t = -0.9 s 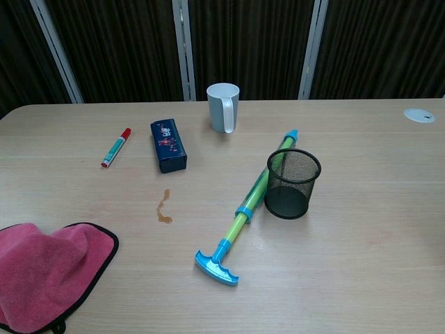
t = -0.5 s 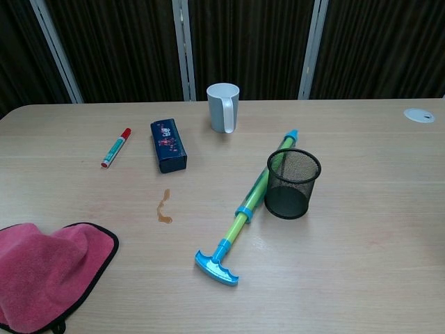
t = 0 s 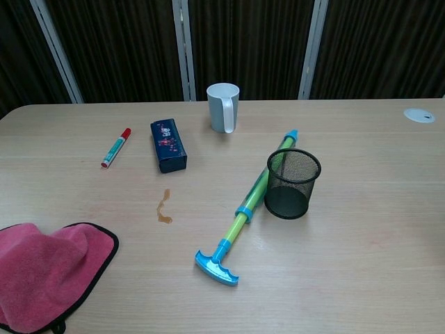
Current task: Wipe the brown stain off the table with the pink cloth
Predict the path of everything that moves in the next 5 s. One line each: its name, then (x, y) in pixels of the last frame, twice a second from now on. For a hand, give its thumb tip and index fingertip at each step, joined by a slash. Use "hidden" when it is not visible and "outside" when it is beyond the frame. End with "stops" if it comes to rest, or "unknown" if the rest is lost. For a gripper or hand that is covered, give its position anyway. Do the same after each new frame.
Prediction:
pink cloth: (49, 276) (49, 276) (49, 276) (50, 266) (74, 209) (138, 170) (170, 184) (180, 209) (127, 212) (91, 204) (143, 198)
five-fingered robot hand: outside outside (0, 292)/(58, 208) (17, 297)/(56, 244) (72, 209)/(84, 184) (139, 168)/(145, 144) (176, 183)/(180, 160) (182, 214)/(189, 192) (120, 224)/(130, 203) (92, 215)/(98, 193) (152, 203)/(158, 181)

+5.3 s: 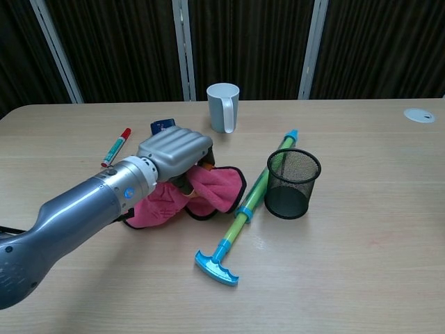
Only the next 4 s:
pink cloth: (186, 194) (204, 194) (172, 199) (108, 183) (83, 132) (74, 104) (71, 127) (79, 180) (80, 184)
marker with red cap: (116, 148) (116, 148) (116, 148) (113, 142) (107, 134) (101, 127) (97, 122) stops
five-fingered robot hand: (199, 195)/(206, 174) (213, 198)/(220, 177) (170, 213)/(176, 191) (113, 188)/(117, 168) (88, 124)/(87, 100) (76, 92)/(76, 63) (60, 97)/(68, 47) (49, 122)/(67, 45) outside

